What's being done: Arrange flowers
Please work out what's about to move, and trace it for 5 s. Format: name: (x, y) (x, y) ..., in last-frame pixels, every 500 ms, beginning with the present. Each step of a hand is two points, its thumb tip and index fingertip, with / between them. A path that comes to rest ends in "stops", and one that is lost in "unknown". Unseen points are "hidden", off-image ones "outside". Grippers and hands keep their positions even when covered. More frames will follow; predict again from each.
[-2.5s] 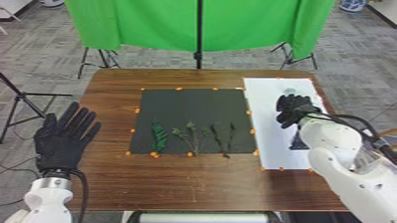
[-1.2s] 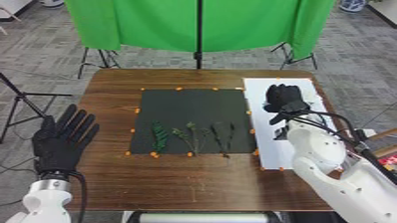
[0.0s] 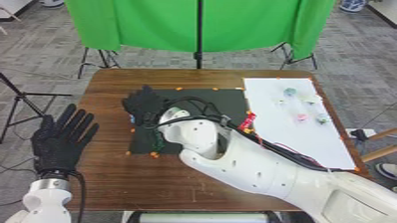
small blue flower: (134, 118) hidden hidden hidden (147, 133) stops
left robot hand: (48, 116)/(73, 105) (53, 114)/(77, 103) (56, 113)/(80, 102) (56, 113)/(80, 102) (53, 116)/(77, 105) (49, 120)/(74, 109) (49, 121)/(73, 109) (54, 117)/(78, 106) (57, 113)/(81, 102) (56, 114)/(80, 102) (55, 116)/(79, 104)
right robot hand: (136, 123)/(128, 113) (143, 131)/(135, 121) (146, 135)/(137, 124) (148, 132)/(138, 119) (172, 105)/(161, 92) (230, 85)/(219, 76) (298, 108)/(293, 102) (305, 119)/(301, 113) (299, 125)/(296, 119) (290, 123)/(287, 116) (247, 101)/(241, 93)

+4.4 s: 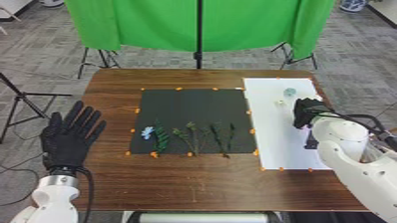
left robot hand: (56, 113)/(80, 102) (55, 116)/(80, 104) (57, 113)/(81, 102) (60, 108)/(84, 98) (51, 111)/(75, 100) (50, 110)/(74, 99) (49, 111)/(74, 100) (52, 111)/(76, 99) (53, 109)/(77, 98) (51, 115)/(75, 104) (48, 119)/(72, 108)
right robot hand: (299, 128)/(296, 121) (256, 105)/(250, 98) (212, 99)/(206, 92) (169, 104)/(164, 98) (166, 109)/(162, 103) (159, 114)/(154, 108) (156, 115)/(151, 109) (160, 115)/(154, 106) (161, 116)/(154, 106) (183, 114)/(178, 103) (241, 108)/(241, 96)

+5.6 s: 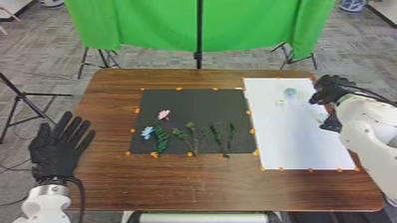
pale blue-white rose: (322, 119) (322, 119) hidden hidden hidden hidden (220, 93) (204, 104) (189, 116) (183, 120) (182, 121)
left robot hand: (45, 124)/(69, 112) (43, 121)/(68, 109) (47, 119)/(71, 108) (46, 120)/(70, 109) (46, 121)/(70, 110) (46, 121)/(71, 110) (47, 121)/(71, 110) (49, 120)/(73, 109) (51, 119)/(75, 108) stops
right robot hand: (311, 102)/(316, 88) (327, 113)/(329, 104) (321, 127)/(322, 118) (310, 123)/(321, 117) (283, 115)/(297, 109) (245, 104)/(257, 97) (208, 94)/(217, 85) (196, 107)/(201, 97) (184, 121)/(186, 109) (178, 125)/(179, 112) (172, 122)/(179, 108)

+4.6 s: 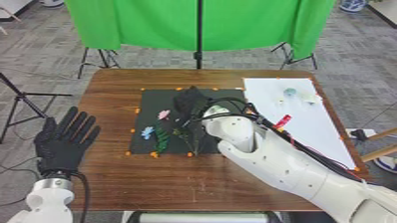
small cream flower: (280, 102) (280, 102) hidden (280, 102) (280, 102) (280, 102) (280, 102) (263, 97) (242, 91) (223, 94) (206, 111)
right robot hand: (177, 125)/(178, 113) (171, 121)/(179, 107) (237, 101)/(228, 80) (288, 95)/(280, 77) (285, 108)/(280, 95) (283, 112)/(279, 102) (281, 114)/(278, 105) (264, 106)/(262, 98) (243, 96)/(242, 88) (224, 97)/(222, 89) (208, 114)/(204, 105)

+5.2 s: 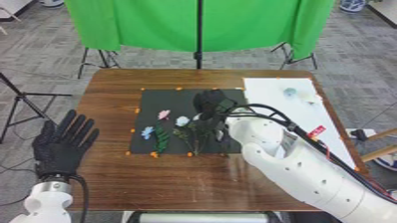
small cream flower: (200, 118) (201, 120) (202, 123) (200, 126) (200, 131) stops
large white flower: (311, 99) (311, 99) (311, 99) (311, 99) (311, 99) hidden (311, 99) (311, 99) (311, 99) (311, 99) (286, 102)
left robot hand: (49, 121)/(73, 110) (47, 123)/(71, 112) (44, 125)/(68, 114) (41, 126)/(66, 116) (42, 127)/(66, 116) (44, 125)/(69, 114) stops
right robot hand: (202, 120)/(197, 111) (204, 124)/(198, 114) (205, 127)/(198, 116) (203, 129)/(197, 119) (205, 121)/(200, 111) (240, 87)/(239, 74) (306, 78)/(308, 63) (311, 100)/(314, 85) (310, 111)/(309, 103) (310, 113)/(308, 105) (285, 111)/(283, 104)

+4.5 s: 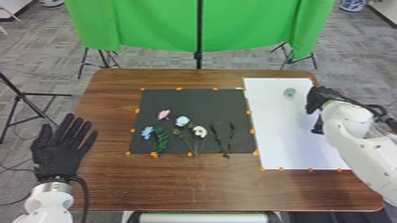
large white flower: (311, 99) (286, 102) (260, 104) (239, 108) (231, 113) (224, 118) (218, 123) stops
right robot hand: (310, 113)/(308, 105) (285, 111)/(283, 104) (261, 110)/(259, 102) (241, 110)/(238, 101) (234, 116)/(230, 106) (227, 121)/(222, 111) (221, 126)/(214, 115) (225, 115)/(219, 100) (241, 95)/(240, 79) (284, 81)/(285, 68) (289, 98)/(287, 88)

